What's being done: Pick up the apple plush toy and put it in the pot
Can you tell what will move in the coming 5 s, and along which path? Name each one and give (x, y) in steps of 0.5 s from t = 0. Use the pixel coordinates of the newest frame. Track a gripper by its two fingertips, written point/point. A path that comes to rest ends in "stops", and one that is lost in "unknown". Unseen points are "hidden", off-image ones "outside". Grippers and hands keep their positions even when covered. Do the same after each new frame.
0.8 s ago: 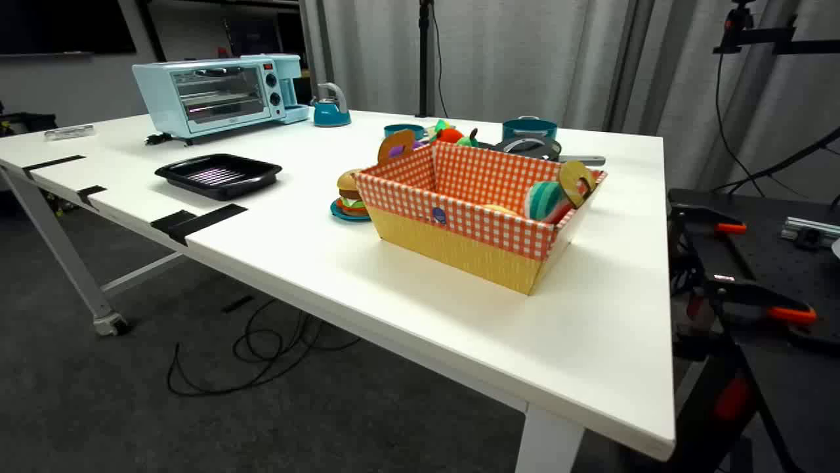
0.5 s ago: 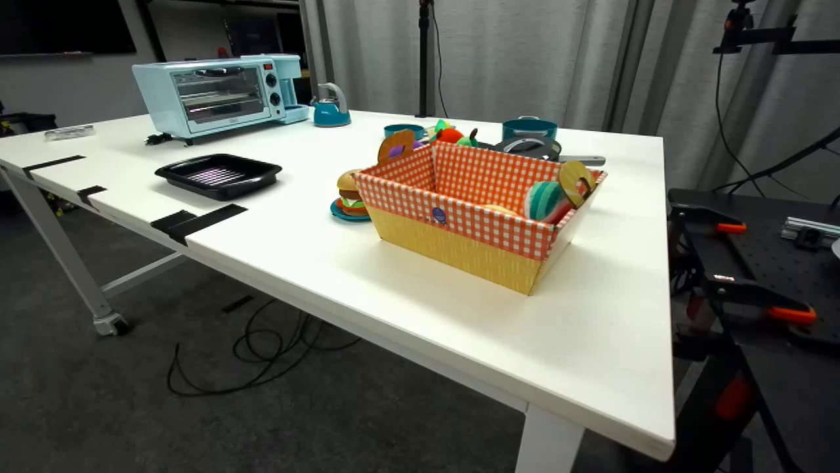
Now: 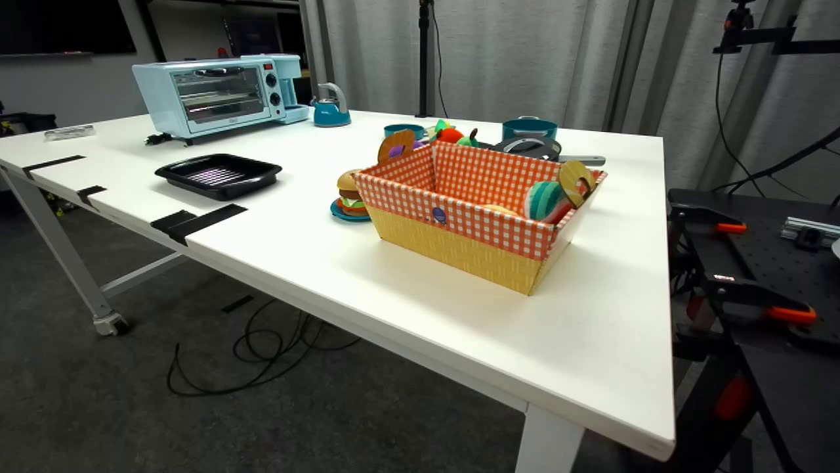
gripper: outside outside outside (610, 3)/outside (548, 46)/(544, 54) (505, 73)/(497, 87) (463, 75)/(461, 98) (443, 99)/(443, 122) (448, 117)/(447, 139) (453, 136)/(453, 156) (449, 140)/(449, 147)

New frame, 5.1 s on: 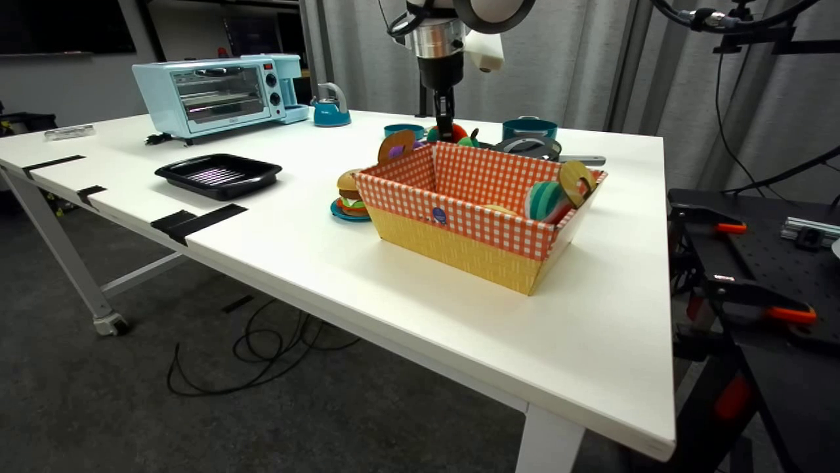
red apple plush toy: (449, 142) (451, 100) (481, 93) (513, 92) (537, 99) (543, 101) (539, 108) (529, 134) stops
gripper: (449, 137)/(449, 144) (451, 96)/(451, 101) (479, 76)/(477, 82) (517, 90)/(514, 94) (542, 95)/(539, 100) (546, 97)/(542, 101) (549, 91)/(537, 104) (552, 82)/(532, 104) (544, 78)/(526, 99) (535, 45)/(516, 55) (563, 20)/(547, 26)

